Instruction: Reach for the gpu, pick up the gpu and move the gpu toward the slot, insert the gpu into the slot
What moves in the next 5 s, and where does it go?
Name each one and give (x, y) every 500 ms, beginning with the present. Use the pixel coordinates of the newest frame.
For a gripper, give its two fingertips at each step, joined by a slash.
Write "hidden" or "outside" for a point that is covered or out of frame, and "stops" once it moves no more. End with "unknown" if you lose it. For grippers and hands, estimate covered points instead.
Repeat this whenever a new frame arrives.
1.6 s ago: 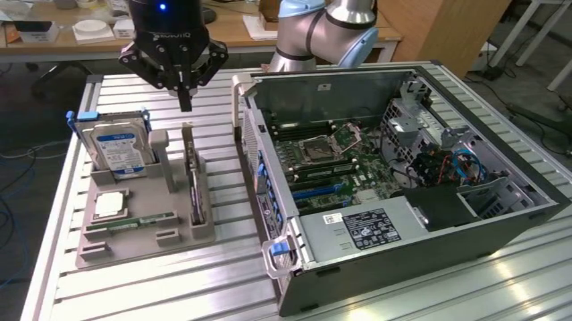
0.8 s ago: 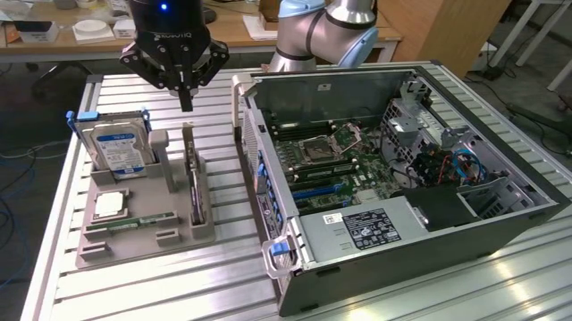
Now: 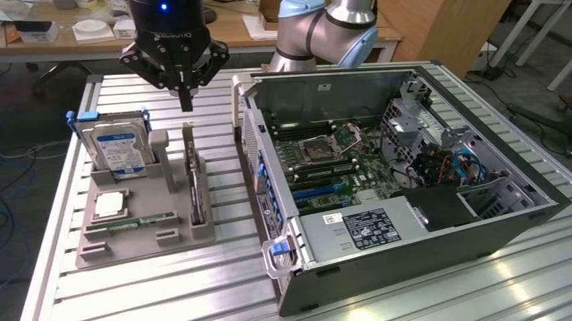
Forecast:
gripper: (188, 110)/(188, 110) (193, 110)/(182, 111) (200, 109)/(176, 111) (207, 107)/(168, 110) (209, 106)/(165, 110) (209, 107)/(165, 110) (208, 108)/(165, 112) (208, 109)/(165, 114) (208, 111)/(165, 117) (208, 114)/(165, 120) (208, 117)/(166, 123)

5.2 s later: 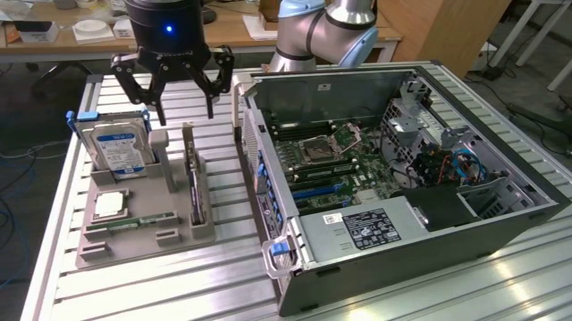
gripper: (208, 118)/(166, 124) (208, 119)/(167, 125) (209, 121)/(167, 128) (209, 125)/(167, 131) (210, 128)/(168, 134) (210, 131)/(168, 137) (210, 133)/(169, 139) (210, 135)/(169, 141) (210, 136)/(169, 142) (210, 137)/(169, 143) (210, 141)/(170, 147)

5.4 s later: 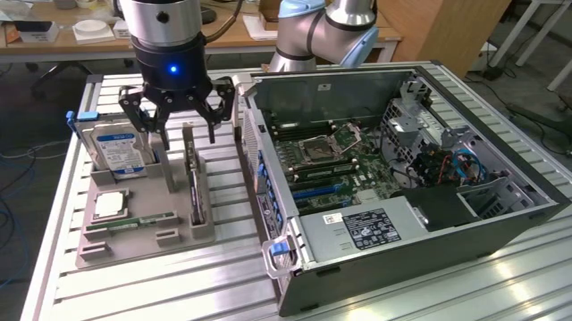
gripper: (210, 142)/(170, 148) (211, 147)/(171, 153) (211, 153)/(172, 159) (211, 156)/(172, 162) (211, 159)/(173, 166) (212, 163)/(174, 170) (212, 166)/(175, 173) (212, 169)/(176, 176) (213, 172)/(176, 178) stops

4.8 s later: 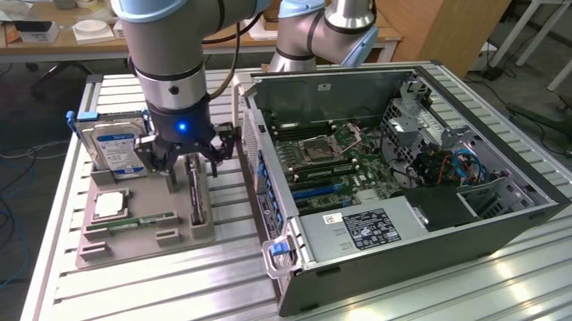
gripper: (213, 175)/(177, 181) (213, 177)/(178, 184) (214, 180)/(178, 186) (214, 183)/(179, 189) (214, 185)/(179, 192) (214, 187)/(180, 193) (214, 187)/(180, 193) (212, 188)/(182, 193) (208, 189)/(186, 193) stops

